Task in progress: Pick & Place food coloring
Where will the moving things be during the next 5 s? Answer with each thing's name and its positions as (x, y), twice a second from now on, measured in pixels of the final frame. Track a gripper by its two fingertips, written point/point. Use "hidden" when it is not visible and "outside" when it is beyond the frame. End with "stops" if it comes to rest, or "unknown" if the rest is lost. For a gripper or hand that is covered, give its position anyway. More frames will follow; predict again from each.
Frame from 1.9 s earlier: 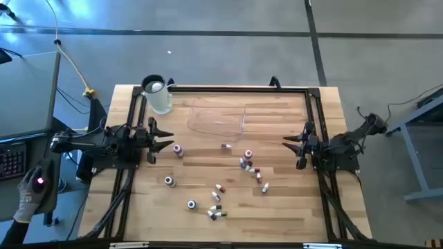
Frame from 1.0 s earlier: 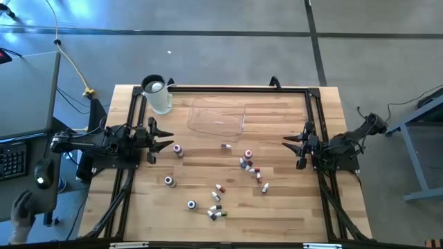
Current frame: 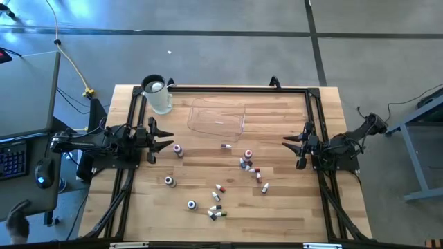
large purple food coloring bottle: (179, 151) (179, 151) (179, 151) (179, 151) (179, 151) (179, 151) (179, 150) (181, 147) (185, 136) (191, 121) hidden
robot's left gripper: (174, 136)/(174, 142) (174, 136)/(174, 142) (174, 136)/(174, 142) (174, 135)/(174, 142) (174, 136)/(173, 142) (177, 143)/(177, 148) (179, 143)/(180, 148) (180, 143)/(180, 145) (181, 134)/(182, 135) (189, 118)/(190, 119) (202, 100)/(203, 101)

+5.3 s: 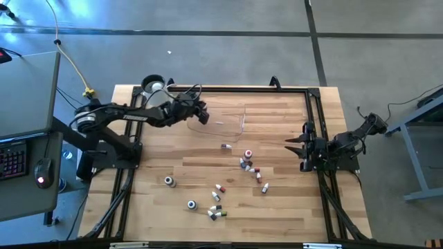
robot's left gripper: (205, 103)/(206, 104) (204, 100)/(206, 101) (204, 94)/(206, 96) (195, 115)/(195, 119) (197, 131)/(196, 135) (198, 146)/(196, 150) (189, 165)/(187, 169) (187, 167)/(185, 171) (189, 160)/(189, 165) (189, 162)/(187, 172) (176, 169)/(175, 177)
robot's right gripper: (285, 146)/(285, 141) (285, 147)/(285, 141) (285, 147)/(285, 142) (295, 157)/(294, 151) (305, 135)/(305, 129) (317, 119)/(316, 115) (298, 126)/(299, 121) (263, 142)/(265, 137) (256, 142)/(258, 137) (250, 150)/(251, 143) (244, 149)/(245, 140)

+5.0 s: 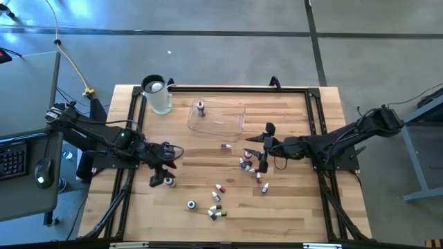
large dark food coloring bottle: (170, 182) (170, 182) (170, 182) (170, 182) (176, 183) (201, 151) hidden hidden hidden hidden hidden
robot's left gripper: (176, 169)/(175, 177) (169, 177)/(169, 186) (169, 176)/(169, 185) (169, 176)/(170, 184) (175, 177)/(175, 181) (199, 143)/(200, 149) (198, 115)/(200, 120) (199, 114)/(201, 118) (198, 113)/(201, 117) (198, 112)/(201, 118) (192, 108)/(196, 116)
robot's right gripper: (244, 149)/(245, 140) (243, 151)/(245, 142) (243, 151)/(245, 142) (243, 151)/(244, 143) (243, 151)/(244, 142) (242, 139)/(245, 131) (243, 138)/(246, 129) (243, 140)/(245, 132) stops

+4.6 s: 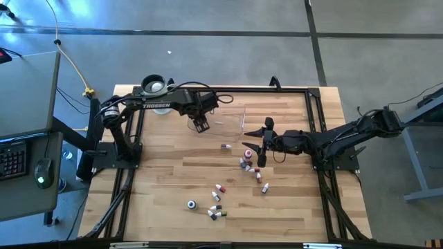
large red food coloring bottle: (248, 156) (248, 156) (248, 156) (248, 156) (247, 156) (246, 156) (237, 148) (216, 130) (205, 122) (199, 121) (199, 119)
small blue food coloring bottle: (242, 163) (242, 163) (242, 163) (242, 163) (242, 164) (241, 164) (243, 168) (247, 174) stops
robot's left gripper: (197, 111)/(200, 118) (192, 105)/(196, 113) (194, 107)/(197, 115) (181, 130)/(184, 139) (188, 152)/(190, 160) (189, 152)/(190, 160) (189, 152)/(191, 160) (190, 149)/(192, 158) (177, 140)/(180, 149) stops
robot's right gripper: (242, 143)/(244, 135) (242, 143)/(244, 135) (243, 153)/(243, 145) (247, 156)/(247, 148) (248, 156)/(249, 149) (245, 157)/(246, 151) (238, 158)/(238, 153) (218, 132)/(220, 127) (197, 119)/(199, 115) stops

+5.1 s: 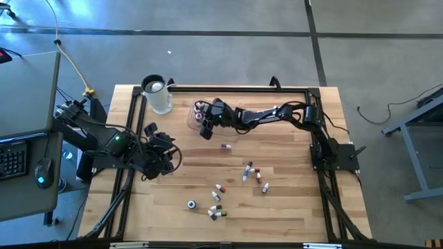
robot's right gripper: (198, 119)/(200, 115) (197, 122)/(199, 117) (196, 119)/(198, 114) (196, 122)/(198, 114) (196, 124)/(197, 118) (193, 123)/(194, 119) (196, 120)/(198, 115) (196, 128)/(196, 120) stops

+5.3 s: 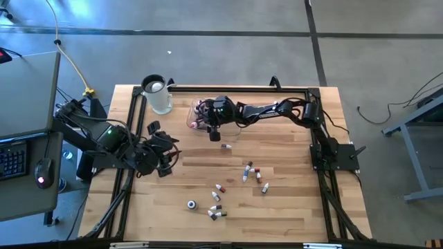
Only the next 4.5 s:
robot's left gripper: (180, 141)/(182, 151) (179, 142)/(182, 151) (179, 144)/(181, 153) (179, 144)/(181, 153) (181, 145)/(184, 154) (201, 110)/(207, 116) (205, 118)/(211, 122) (201, 118)/(206, 122) (199, 121)/(204, 125) (200, 122)/(204, 127)
robot's right gripper: (199, 128)/(198, 121) (197, 123)/(196, 114) (201, 129)/(199, 122) (204, 126)/(202, 119) (210, 108)/(209, 98) (259, 104)/(263, 93) (260, 123)/(264, 115) (254, 125)/(257, 117) stops

